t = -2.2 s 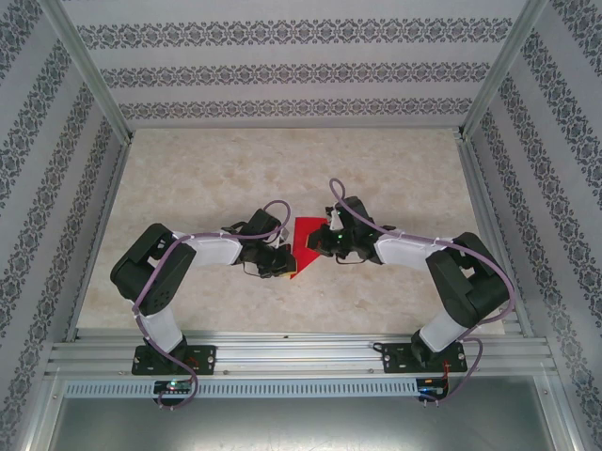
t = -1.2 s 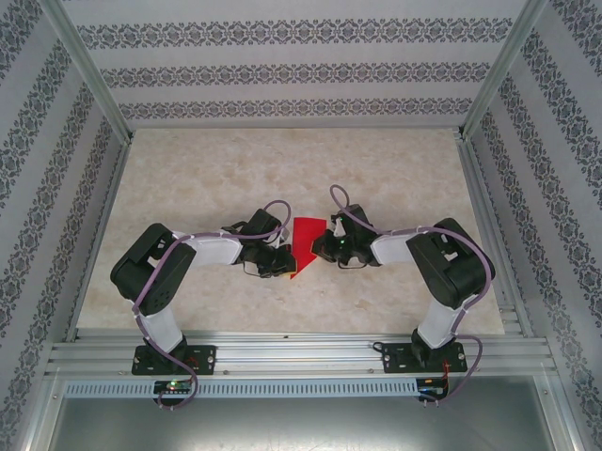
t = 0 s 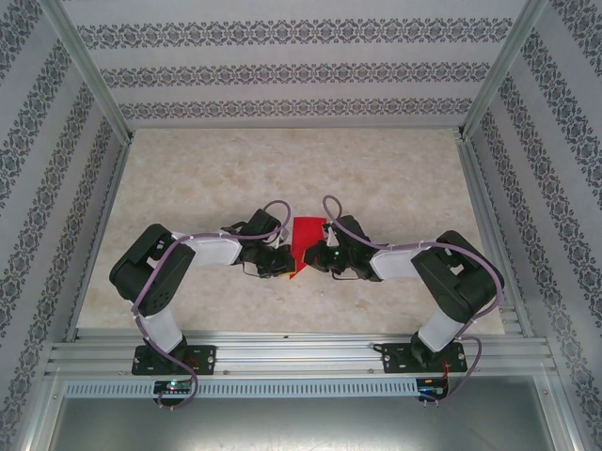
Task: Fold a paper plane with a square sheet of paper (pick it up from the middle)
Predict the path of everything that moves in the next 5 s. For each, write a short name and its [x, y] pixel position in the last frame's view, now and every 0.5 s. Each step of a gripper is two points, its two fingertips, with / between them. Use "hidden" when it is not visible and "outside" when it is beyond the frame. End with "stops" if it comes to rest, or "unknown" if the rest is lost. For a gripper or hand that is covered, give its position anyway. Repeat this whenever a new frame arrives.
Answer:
robot's left gripper: [293, 272]/[294, 272] [293, 272]/[294, 272] [293, 272]/[294, 272] [293, 272]/[294, 272] [296, 255]/[299, 255] [290, 258]/[292, 258] [290, 258]/[292, 258] [284, 268]/[292, 268] [281, 269]/[293, 271] [291, 269]/[304, 274] [288, 269]/[300, 274]
robot's right gripper: [304, 260]/[304, 260] [299, 267]/[299, 267] [310, 257]/[311, 257] [325, 241]/[327, 242] [326, 248]/[334, 253] [311, 246]/[320, 252] [304, 248]/[309, 251] [301, 252]/[302, 252] [304, 253]/[308, 256] [302, 247]/[306, 250] [303, 247]/[307, 250]

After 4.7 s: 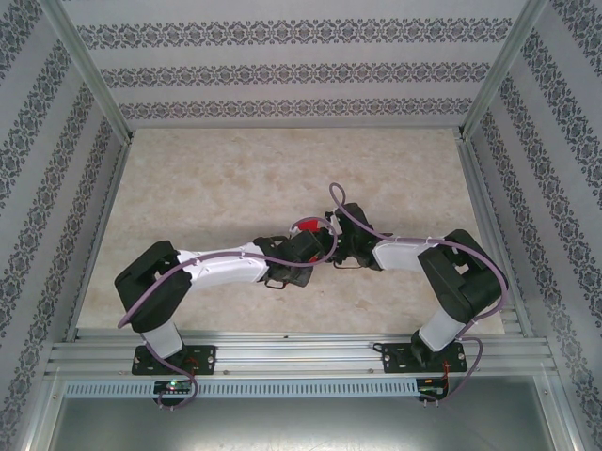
robot's left gripper: [290, 268]/[304, 273] [288, 269]/[299, 273] [289, 269]/[297, 273] [291, 271]/[294, 272] [290, 274]/[292, 275] [291, 274]/[293, 274] [290, 269]/[292, 269] stops
robot's right gripper: [302, 247]/[306, 250] [303, 247]/[307, 249] [303, 247]/[307, 249] [304, 247]/[308, 250] [315, 234]/[322, 238] [309, 249]/[314, 251] [294, 251]/[296, 252] [293, 249]/[294, 250] stops

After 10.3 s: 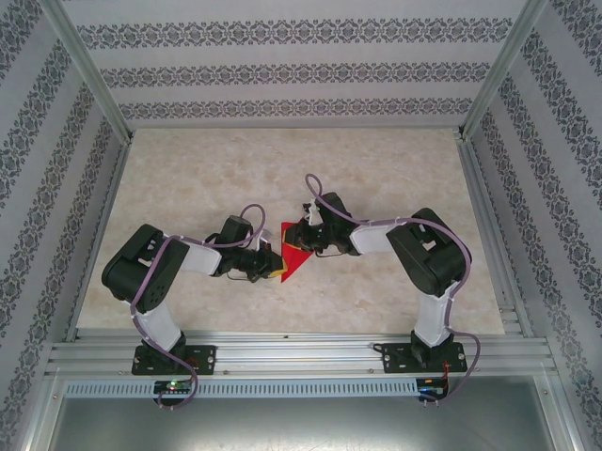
robot's left gripper: [285, 270]/[286, 269] [285, 270]/[286, 269] [280, 271]/[281, 271] [277, 274]/[280, 272] [277, 274]/[277, 274] [277, 278]/[280, 277] [274, 280]/[277, 279] [266, 274]/[271, 273] [286, 268]/[291, 267] [281, 278]/[285, 277] [275, 284]/[278, 283]

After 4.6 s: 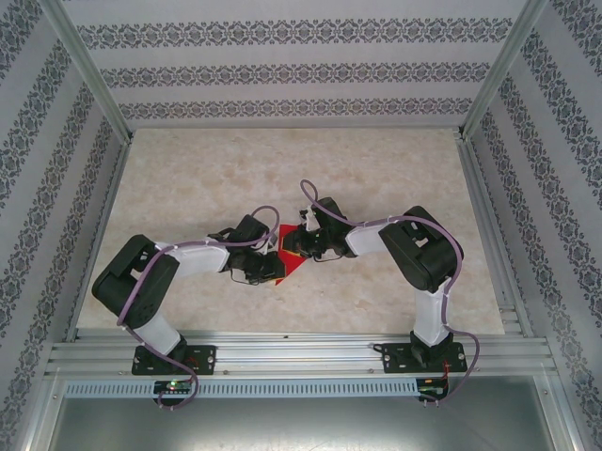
robot's left gripper: [281, 278]/[284, 277] [272, 287]/[275, 286] [282, 274]/[287, 273] [282, 281]/[285, 281] [271, 290]/[273, 289] [270, 278]/[272, 277] [286, 272]/[288, 271] [284, 273]/[284, 273] stops
robot's right gripper: [283, 248]/[286, 250] [283, 248]/[286, 250] [283, 248]/[286, 250] [283, 248]/[286, 250] [284, 248]/[287, 251] [288, 254]/[292, 257] [288, 255]/[292, 257] [289, 253]/[294, 256] [295, 243]/[295, 243] [294, 253]/[294, 253] [312, 238]/[313, 238]

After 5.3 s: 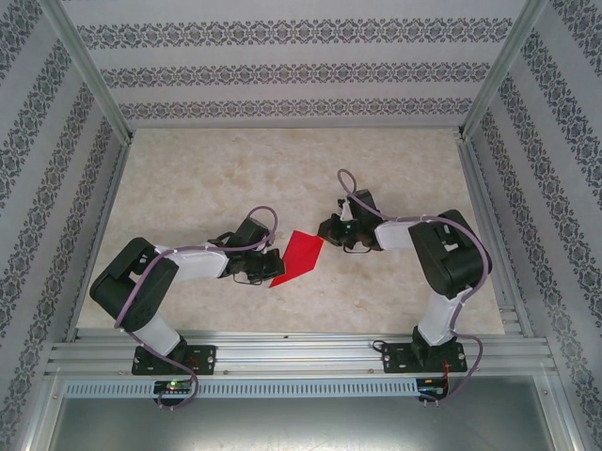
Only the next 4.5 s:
robot's left gripper: [282, 274]/[283, 273] [282, 274]/[283, 273] [282, 274]/[283, 273] [282, 274]/[283, 274] [282, 274]/[283, 273] [282, 274]/[283, 274] [282, 274]/[283, 274] [282, 274]/[282, 274] [286, 260]/[287, 260] [296, 262]/[297, 262]
robot's right gripper: [318, 234]/[319, 234] [293, 244]/[294, 245] [301, 251]/[302, 252] [324, 237]/[326, 239] [303, 239]/[305, 240] [319, 235]/[321, 236] [300, 232]/[301, 233] [299, 252]/[299, 252] stops

